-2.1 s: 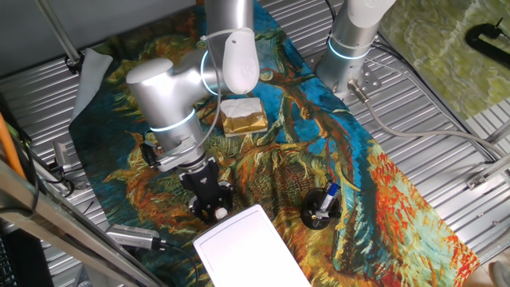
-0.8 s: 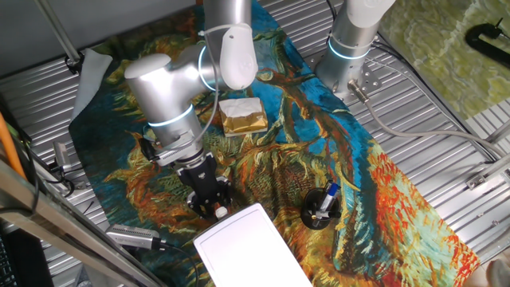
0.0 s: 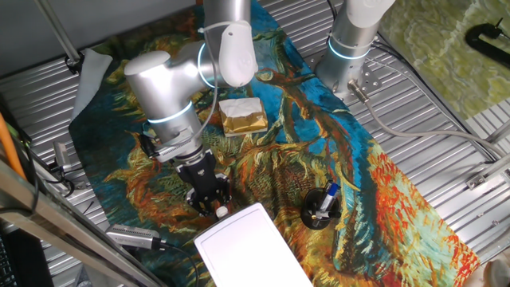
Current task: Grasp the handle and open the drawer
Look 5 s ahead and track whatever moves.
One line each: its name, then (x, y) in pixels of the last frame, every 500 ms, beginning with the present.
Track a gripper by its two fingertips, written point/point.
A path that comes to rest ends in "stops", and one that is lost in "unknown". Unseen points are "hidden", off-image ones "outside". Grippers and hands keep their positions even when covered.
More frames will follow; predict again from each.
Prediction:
grey plastic drawer: (246, 255) (245, 254) (245, 252) (244, 250) (242, 248) (241, 246) (241, 245) (241, 244) stops
gripper: (226, 215)/(219, 220) (225, 214)/(219, 219) (225, 212)/(218, 216) (223, 210)/(217, 214) (223, 207)/(216, 211) (222, 205)/(215, 210) (222, 205)/(215, 209) (221, 203)/(215, 208) stops

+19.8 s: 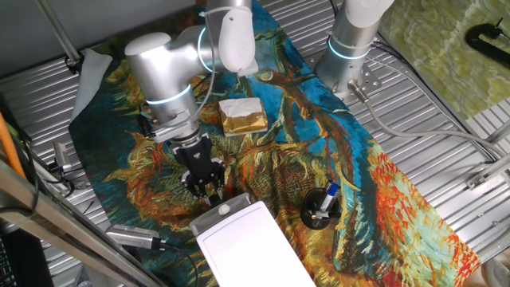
grey plastic drawer: (238, 240) (238, 240) (238, 240) (238, 240) (237, 238) (236, 236) (234, 233) (233, 231) (232, 229) (231, 227) (229, 224)
gripper: (219, 199)/(212, 203) (219, 199)/(212, 203) (219, 199)/(212, 203) (219, 199)/(212, 203) (218, 197)/(211, 201) (217, 195)/(210, 199) (216, 192)/(209, 196) (215, 191)/(208, 195) (214, 188)/(207, 192) (212, 186)/(206, 190) (211, 184)/(204, 188)

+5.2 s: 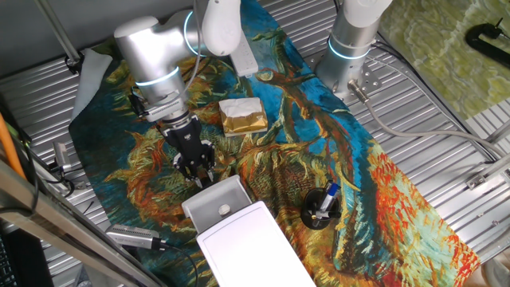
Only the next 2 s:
gripper: (210, 182)/(204, 186) (210, 181)/(203, 185) (212, 179)/(202, 185) (214, 158)/(191, 172) (205, 140)/(185, 152)

